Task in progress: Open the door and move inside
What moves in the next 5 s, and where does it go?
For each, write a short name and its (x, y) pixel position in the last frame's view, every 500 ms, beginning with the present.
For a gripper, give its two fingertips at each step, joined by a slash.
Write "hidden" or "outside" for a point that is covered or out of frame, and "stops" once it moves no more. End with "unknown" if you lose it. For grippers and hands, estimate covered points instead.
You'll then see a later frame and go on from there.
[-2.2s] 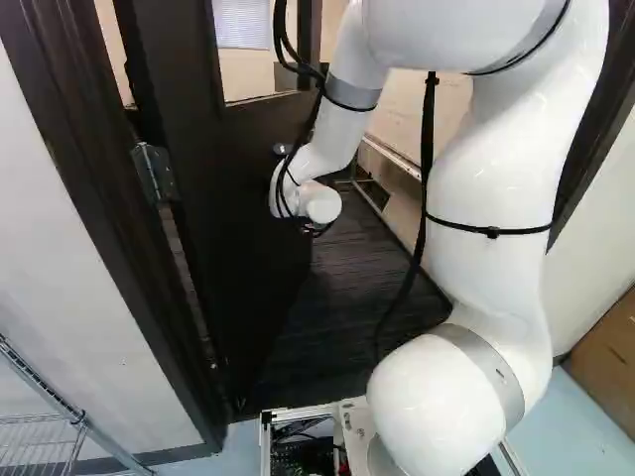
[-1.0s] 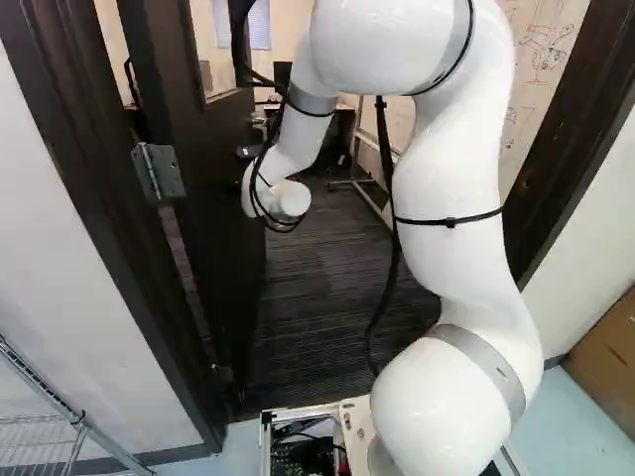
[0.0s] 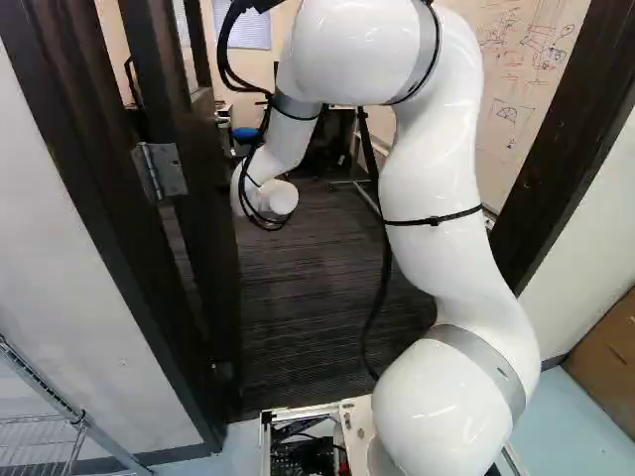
robot's right gripper: (223, 184)/(259, 178) (223, 184)/(259, 178) (233, 184)/(268, 178) (241, 185)/(277, 179) (249, 184)/(285, 179) (265, 185)/(302, 180) (290, 190)/(328, 187) (311, 201)/(351, 198) (323, 211)/(365, 208) (328, 215)/(371, 213) (329, 216)/(371, 214)

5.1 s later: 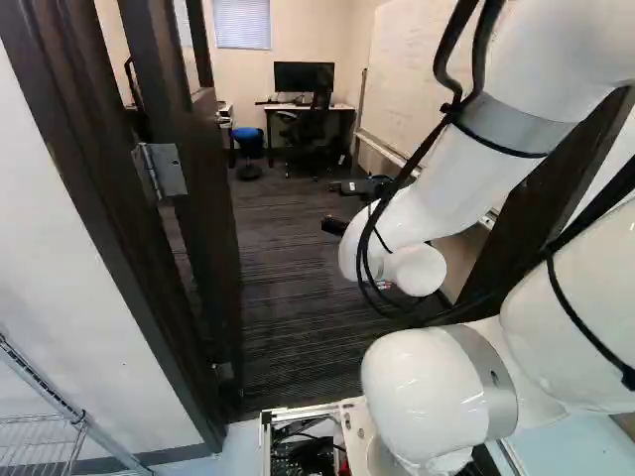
dark wooden door: (189, 181) (182, 188) (166, 204) (143, 225) (120, 245) (97, 266) (90, 275) (82, 284) (70, 312) (51, 369) (31, 426)

